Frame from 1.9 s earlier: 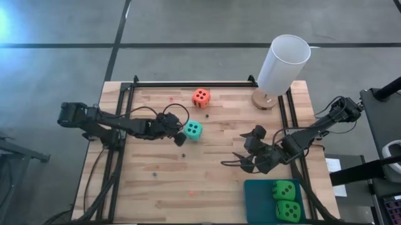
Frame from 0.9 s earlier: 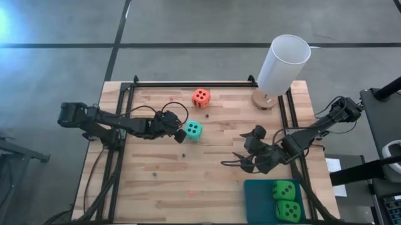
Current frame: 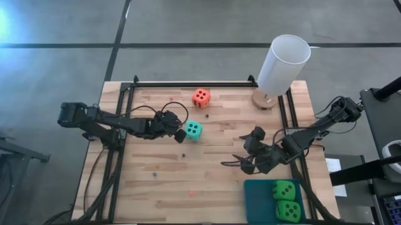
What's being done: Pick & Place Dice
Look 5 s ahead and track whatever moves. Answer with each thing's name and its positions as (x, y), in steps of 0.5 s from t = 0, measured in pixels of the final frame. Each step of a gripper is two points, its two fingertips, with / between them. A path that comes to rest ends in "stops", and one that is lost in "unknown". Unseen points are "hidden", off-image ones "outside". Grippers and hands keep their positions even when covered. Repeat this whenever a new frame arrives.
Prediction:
large turquoise die: (193, 131) (193, 131) (193, 131) (193, 131) (202, 135) (212, 140) (221, 144) stops
robot's left gripper: (180, 123)/(181, 123) (180, 123)/(181, 123) (180, 123)/(181, 123) (182, 125)/(182, 125) (193, 132)/(194, 133) (209, 141)/(209, 141) (207, 139)/(208, 139) (197, 132)/(197, 132) (191, 131)/(191, 131) stops

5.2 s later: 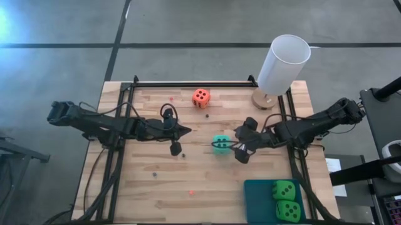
robot's right gripper: (229, 147)/(234, 131) (228, 145)/(233, 129) (226, 143)/(230, 127) (224, 147)/(227, 131) (223, 145)/(225, 129) (221, 146)/(223, 130) (220, 147)/(222, 132) (221, 147)/(222, 132) stops

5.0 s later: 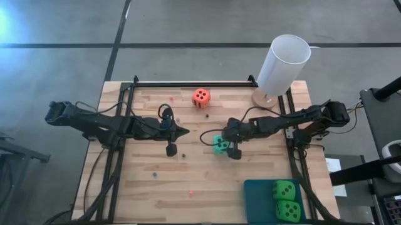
large turquoise die: (221, 144) (222, 144) (222, 144) (222, 144) (222, 144) (221, 144) (221, 144) (219, 145) (225, 151) (232, 159) (239, 165)
robot's right gripper: (222, 150)/(223, 135) (224, 150)/(224, 135) (224, 150)/(224, 135) (223, 150)/(223, 135) (223, 149)/(223, 136) (223, 149)/(223, 136) (222, 149)/(222, 135) (220, 151)/(219, 136) (231, 162)/(228, 146) (239, 165)/(235, 148) (239, 165)/(235, 148)

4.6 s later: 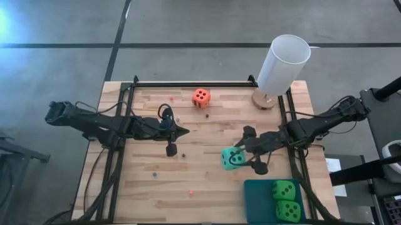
large turquoise die: (232, 158) (241, 166) (249, 175) (257, 183) (265, 191) (269, 194) (270, 196) (269, 200) (269, 203) stops
robot's right gripper: (239, 165)/(235, 148) (239, 165)/(235, 149) (253, 175)/(248, 159) (264, 189)/(257, 173) (270, 195)/(262, 179) (276, 200)/(268, 183) (277, 200)/(271, 183) (274, 207)/(269, 190) (274, 210)/(269, 193) stops

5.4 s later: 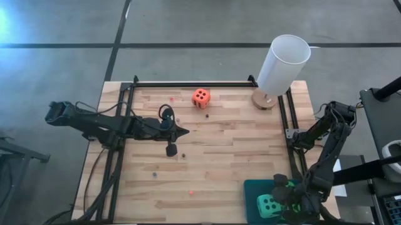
robot's right gripper: (273, 213)/(269, 195) (273, 213)/(269, 195) (273, 213)/(269, 195) (274, 213)/(270, 196) (274, 215)/(269, 198) (274, 215)/(269, 198) (274, 216)/(269, 197) (274, 217)/(269, 197) (272, 217)/(267, 197) (260, 204)/(258, 184) (241, 179)/(244, 161)

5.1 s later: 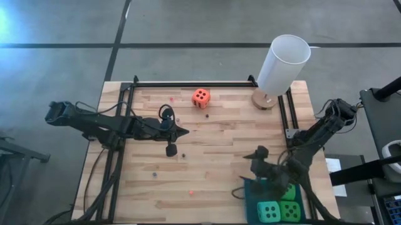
large red die: (201, 98) (201, 98) (201, 98) (201, 98) (201, 98) (201, 98) (202, 99) (205, 103) (210, 109) stops
robot's left gripper: (189, 132)/(189, 132) (189, 132)/(189, 132) (189, 130)/(189, 131) (188, 111)/(188, 111) (187, 98)/(188, 99) (190, 89)/(190, 90) (195, 91)/(195, 92) (200, 98)/(201, 99) (206, 107)/(206, 108) (208, 109)/(208, 109) (201, 101)/(201, 101)

